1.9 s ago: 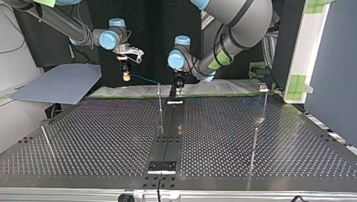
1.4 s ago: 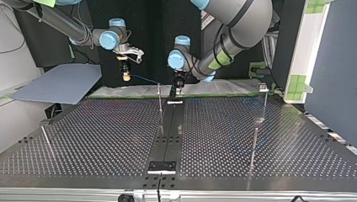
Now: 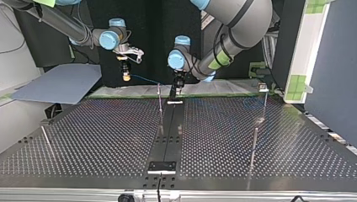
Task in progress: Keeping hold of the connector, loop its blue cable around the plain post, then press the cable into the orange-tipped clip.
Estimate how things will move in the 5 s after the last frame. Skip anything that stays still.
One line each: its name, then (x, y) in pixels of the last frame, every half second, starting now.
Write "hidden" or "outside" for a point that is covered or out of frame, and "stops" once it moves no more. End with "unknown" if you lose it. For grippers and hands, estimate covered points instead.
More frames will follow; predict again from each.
robot's left gripper: (179, 91) (179, 91) (179, 91) (179, 91) (178, 92) (178, 92) (176, 86) (179, 86) (184, 97) (187, 90) (186, 90)
robot's right gripper: (127, 77) (127, 77) (127, 77) (127, 77) (127, 77) (128, 77) (130, 74) (127, 75) (132, 77) (133, 74) (134, 73)

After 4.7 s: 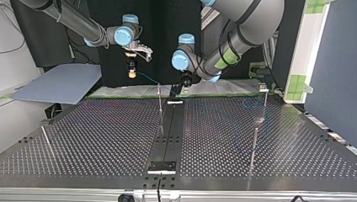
robot's left gripper: (186, 90) (186, 90) (186, 89) (185, 81) (176, 81) (168, 81) (168, 81) (169, 81) (169, 80) (175, 78) (184, 74)
robot's right gripper: (133, 73) (134, 73) (138, 68) (137, 66) (141, 66) (141, 66) (141, 66) (141, 66) (141, 66) (141, 66) (138, 70)

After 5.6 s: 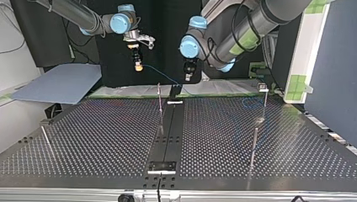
robot's left gripper: (189, 77) (183, 80) (179, 84) (184, 85) (184, 79) (176, 77) (171, 78) (175, 75) (172, 80) (175, 79) (176, 79)

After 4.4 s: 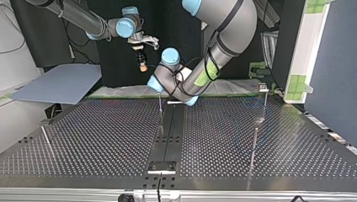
robot's left gripper: (175, 79) (176, 79) (178, 77) (181, 75) (181, 74) (181, 74) (180, 75) (181, 77) (182, 80) (183, 83) (183, 79)

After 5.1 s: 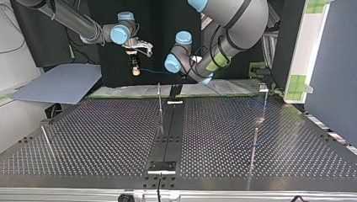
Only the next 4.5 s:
blue cable with connector: (225, 103) (224, 103) (224, 104) (223, 104) (223, 106) (222, 106) (221, 107) stops
robot's left gripper: (184, 78) (186, 69) (184, 71) (180, 80) (179, 86) (177, 92) (178, 93) (179, 94) (179, 96) (180, 101)
robot's right gripper: (136, 71) (131, 76) (131, 76) (129, 80) (127, 82) (123, 84) (119, 86) (117, 87) (116, 88) (114, 92)

